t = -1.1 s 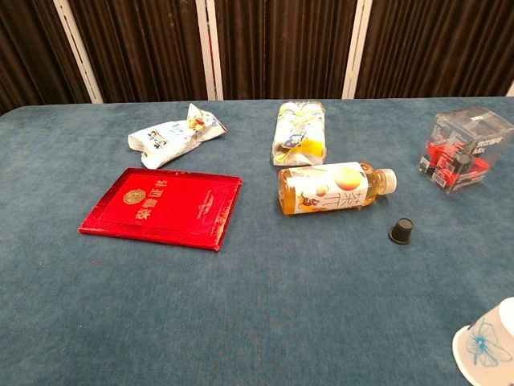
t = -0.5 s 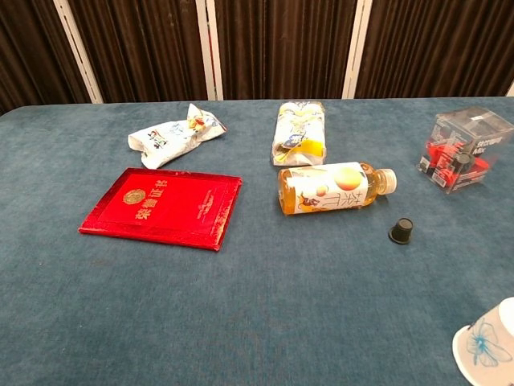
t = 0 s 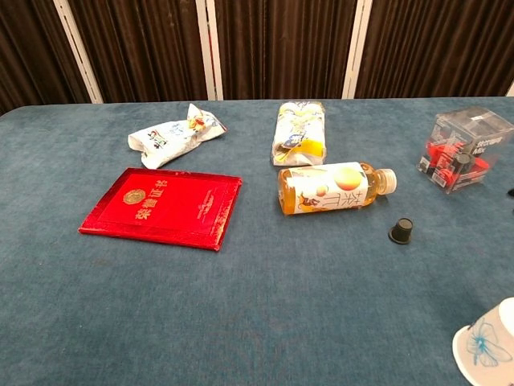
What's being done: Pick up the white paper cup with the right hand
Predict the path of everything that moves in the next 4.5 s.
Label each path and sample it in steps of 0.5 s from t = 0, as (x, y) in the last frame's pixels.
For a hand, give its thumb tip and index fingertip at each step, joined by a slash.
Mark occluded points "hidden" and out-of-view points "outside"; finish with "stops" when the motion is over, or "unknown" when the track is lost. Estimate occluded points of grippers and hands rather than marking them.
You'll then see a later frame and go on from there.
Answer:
white paper cup with blue flower print: (493, 343) (493, 343) (494, 344) (509, 362) (487, 252) (468, 221) (441, 203) (423, 213) (413, 217) (408, 216)
right five-fingered robot hand: (512, 269)/(512, 211) (512, 327)/(484, 271) (512, 347)/(483, 300) outside (512, 264)/(498, 223) (500, 236)/(464, 201) (460, 220)/(431, 186) (442, 228)/(408, 180) (436, 231)/(392, 163) outside

